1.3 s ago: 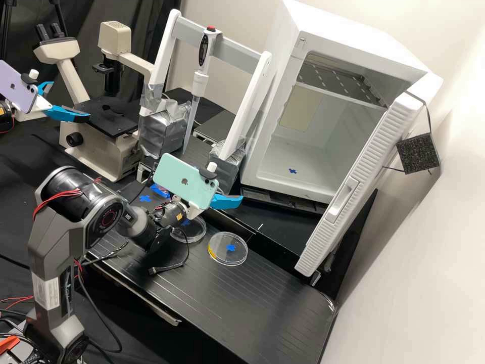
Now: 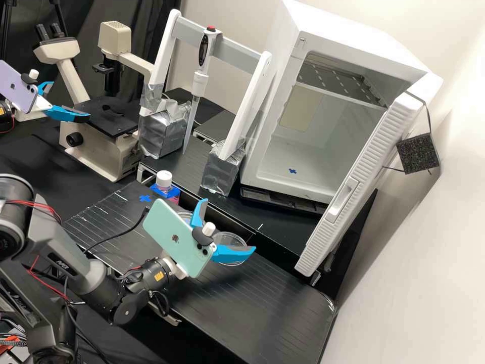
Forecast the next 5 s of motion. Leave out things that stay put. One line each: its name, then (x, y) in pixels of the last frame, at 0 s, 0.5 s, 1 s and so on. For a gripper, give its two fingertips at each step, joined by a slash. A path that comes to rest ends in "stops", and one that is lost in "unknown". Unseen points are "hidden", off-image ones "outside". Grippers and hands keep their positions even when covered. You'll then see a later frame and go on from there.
right gripper: (207, 199)/(255, 247) (210, 212)/(256, 262) (211, 218)/(256, 267) (215, 220)/(259, 270) (217, 221)/(261, 272) (215, 225)/(260, 275) (214, 227)/(259, 275) (215, 227)/(259, 274) (217, 228)/(259, 272) (221, 229)/(258, 268) (225, 231)/(257, 264)

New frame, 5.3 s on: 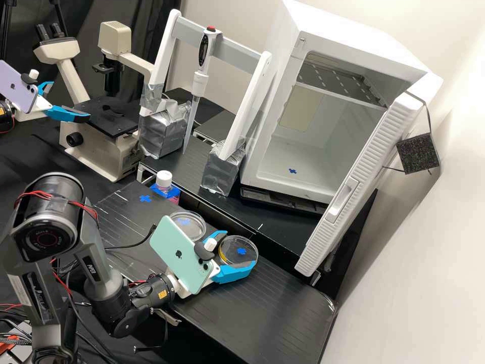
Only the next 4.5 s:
clear petri dish lid with blue cross: (238, 252) (224, 240) (208, 224) (192, 212) (183, 216) (186, 219) (189, 223) stops
right gripper: (227, 232)/(256, 262) (213, 221)/(243, 247) (194, 207)/(227, 228) (177, 197)/(212, 213) (167, 201)/(202, 215) (170, 203)/(205, 219) (174, 208)/(208, 224) (171, 208)/(209, 228) (163, 203)/(213, 229) (155, 194)/(217, 224)

